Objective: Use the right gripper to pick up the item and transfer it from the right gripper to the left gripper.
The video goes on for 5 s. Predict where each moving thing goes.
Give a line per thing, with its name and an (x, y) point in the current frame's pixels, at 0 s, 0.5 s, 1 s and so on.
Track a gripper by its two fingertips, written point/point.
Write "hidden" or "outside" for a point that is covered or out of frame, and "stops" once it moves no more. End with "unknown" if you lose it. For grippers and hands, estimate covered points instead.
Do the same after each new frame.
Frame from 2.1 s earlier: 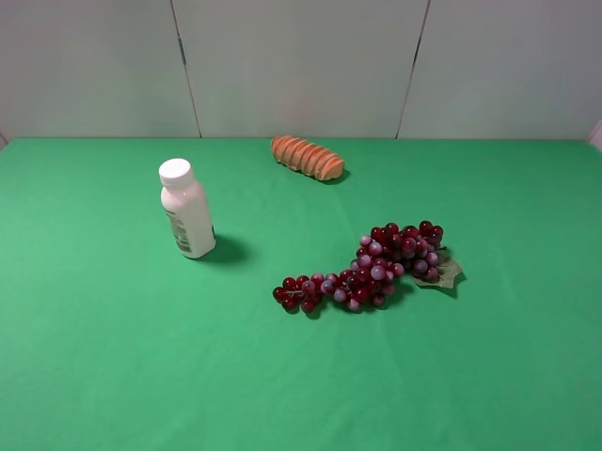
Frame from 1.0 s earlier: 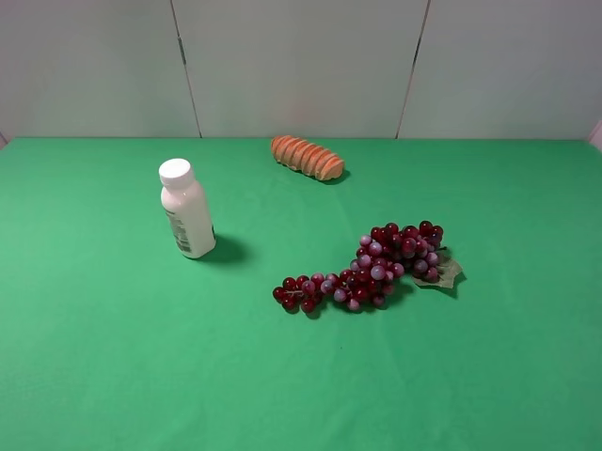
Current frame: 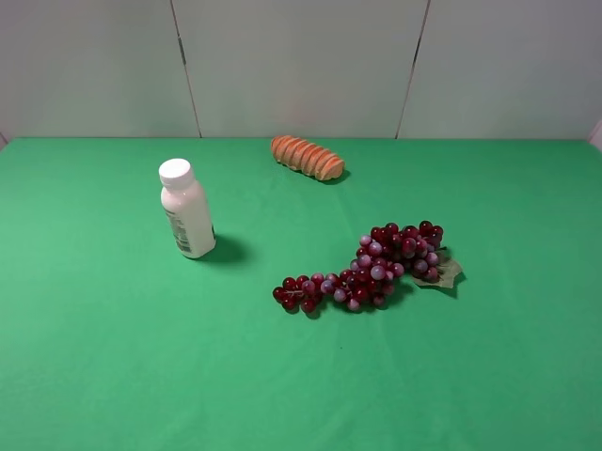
bunch of red grapes: (374, 268) (374, 268) (374, 268) (374, 268) (374, 268) (373, 270) (372, 273) (379, 248) (388, 190) (381, 145) (366, 125)
right gripper: outside (507, 256)/(505, 236) (416, 251)/(428, 218) (398, 265)/(402, 230) (402, 280)/(400, 242) (405, 282)/(402, 254) (409, 275)/(404, 260) (412, 245)/(407, 229) (416, 179)/(412, 163) (412, 129)/(409, 114) (400, 106)/(398, 92)

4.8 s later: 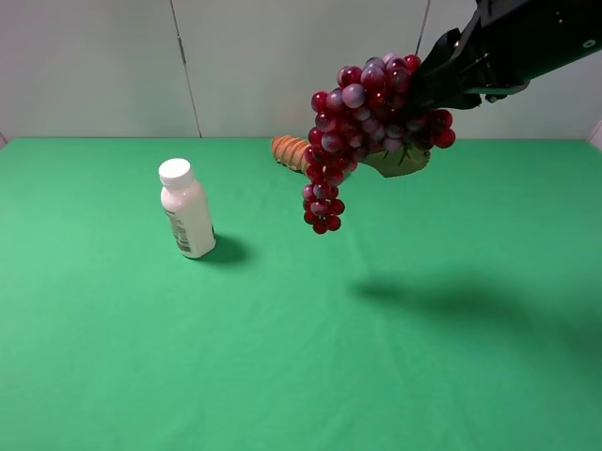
left gripper: outside outside outside (66, 197)/(18, 129) (184, 157)/(156, 88) (261, 185)/(240, 106) (309, 182)/(290, 103) (350, 179)/(329, 101) (379, 186)/(354, 106) (376, 170)/(361, 125) (374, 166)/(362, 130)

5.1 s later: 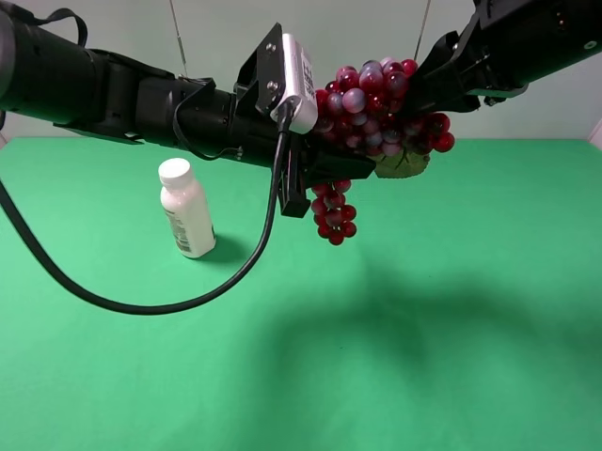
bunch of red grapes: (370, 133) (371, 148) (372, 152) (377, 165) (378, 167) stops
right gripper: (398, 112)/(397, 99) (384, 124)/(388, 107) (408, 118)/(409, 102) (478, 131)/(474, 116) outside outside outside outside outside outside outside

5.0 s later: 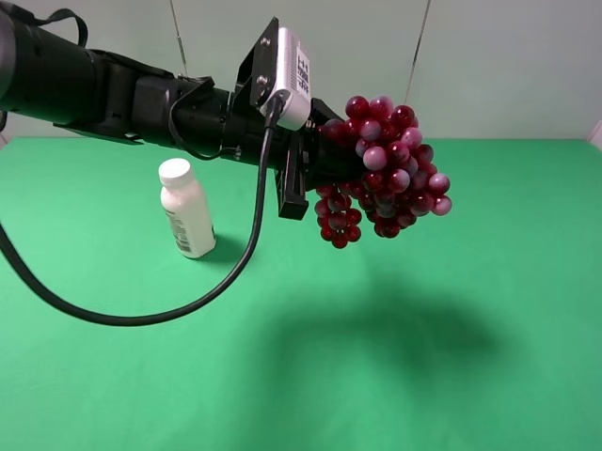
bunch of red grapes: (382, 168) (378, 169) (378, 169) (378, 169) (319, 95) (196, 73) (125, 81) (110, 125) (106, 169) (114, 201) (111, 205)
left gripper: (373, 169)/(362, 135) (371, 169)/(360, 136) (371, 169)/(360, 136) (371, 169)/(360, 136) (312, 91)/(302, 66) (197, 70)/(188, 51) (129, 77)/(123, 61) (115, 122)/(111, 107) (115, 164)/(110, 149) (125, 199)/(122, 184) (126, 199)/(125, 185)

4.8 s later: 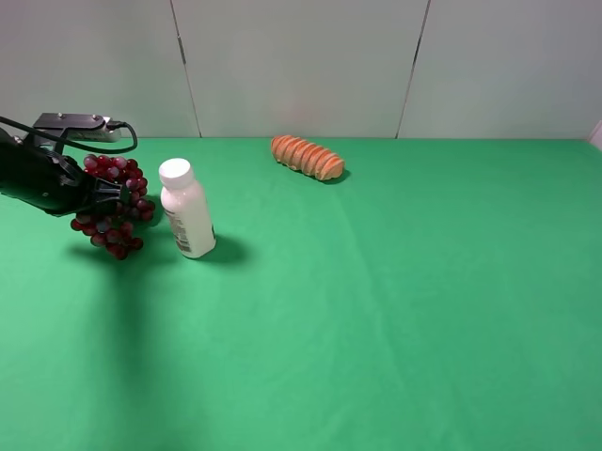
bunch of red grapes: (114, 204) (107, 208) (100, 211) (87, 213) stops
left gripper: (126, 204)/(123, 189) (125, 191)/(129, 179) (125, 178)/(134, 168) (123, 157)/(134, 148) (102, 116)/(114, 107) (37, 91)/(48, 78) outside outside outside outside outside

